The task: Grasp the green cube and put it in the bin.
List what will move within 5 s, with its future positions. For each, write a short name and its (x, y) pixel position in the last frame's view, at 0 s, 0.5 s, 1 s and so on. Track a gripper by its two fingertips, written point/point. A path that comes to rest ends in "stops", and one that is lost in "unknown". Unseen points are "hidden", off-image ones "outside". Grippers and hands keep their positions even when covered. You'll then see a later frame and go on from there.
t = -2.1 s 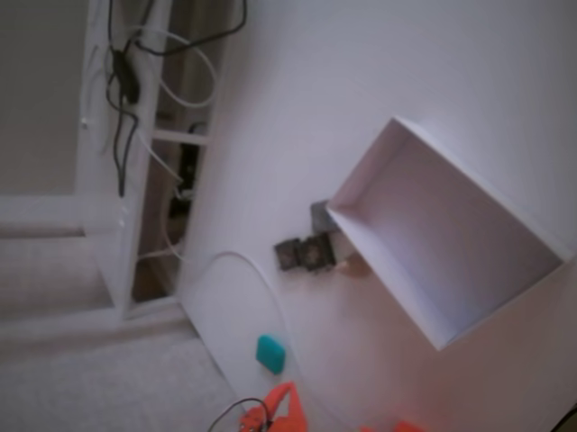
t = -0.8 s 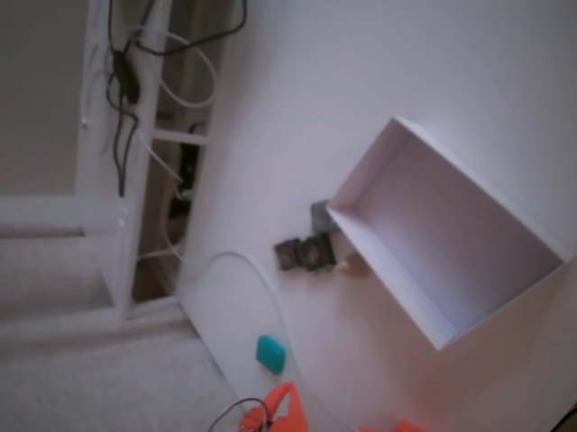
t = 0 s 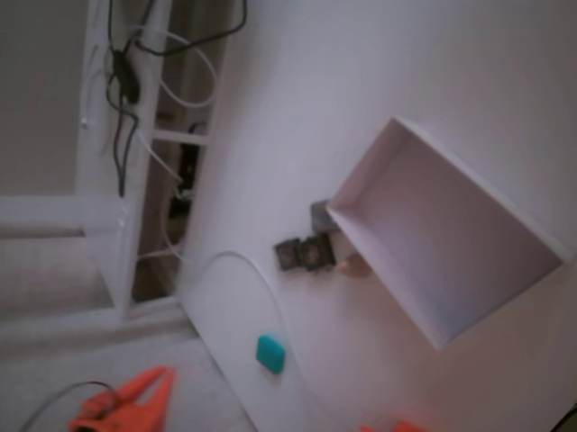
orange gripper: (173, 369)/(165, 368) (173, 374)/(165, 373) (160, 349)/(135, 348) (177, 351)/(94, 357) (191, 361)/(82, 368) (189, 363)/(77, 372) (184, 350)/(82, 382) (203, 339)/(131, 370) (241, 338)/(178, 367) (279, 337)/(225, 365) (290, 347)/(250, 382)

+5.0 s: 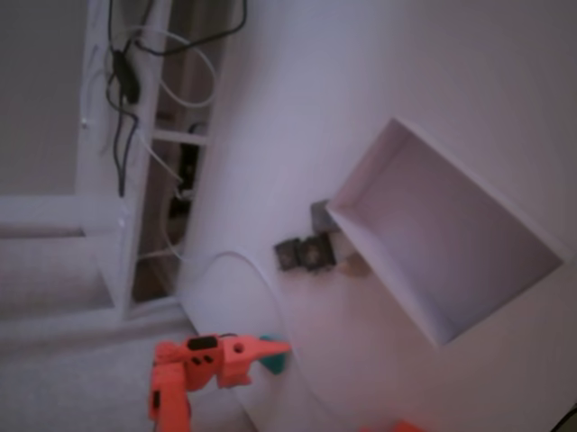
green block: (270, 355) (270, 355) (272, 354) (273, 353) (274, 352) (274, 351) (273, 347) (252, 337) (220, 304) (263, 262) (355, 220)
orange gripper: (290, 347)/(250, 382) (284, 336)/(244, 368) (286, 339)/(252, 369) (288, 343)/(261, 370) (281, 342)/(265, 360) (281, 341)/(266, 358) (279, 338)/(264, 355) (260, 327)/(245, 342) (234, 300)/(216, 310) (268, 260)/(234, 260) (339, 215)/(283, 202)

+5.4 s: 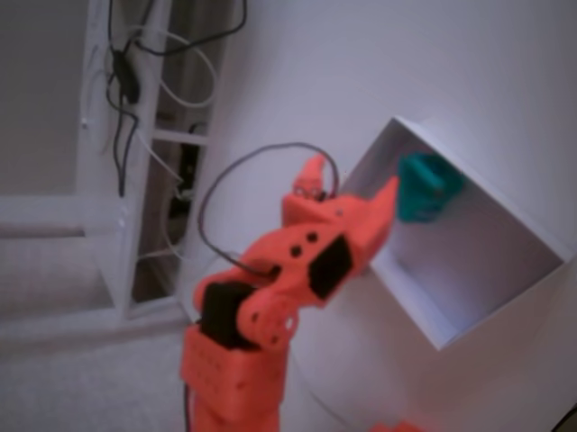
orange gripper: (397, 178)/(322, 156) (318, 256)/(270, 245) (240, 333)/(218, 334) (209, 383)/(203, 390) (250, 392)/(245, 397) (291, 401)/(286, 405) (307, 407)/(303, 409) stops

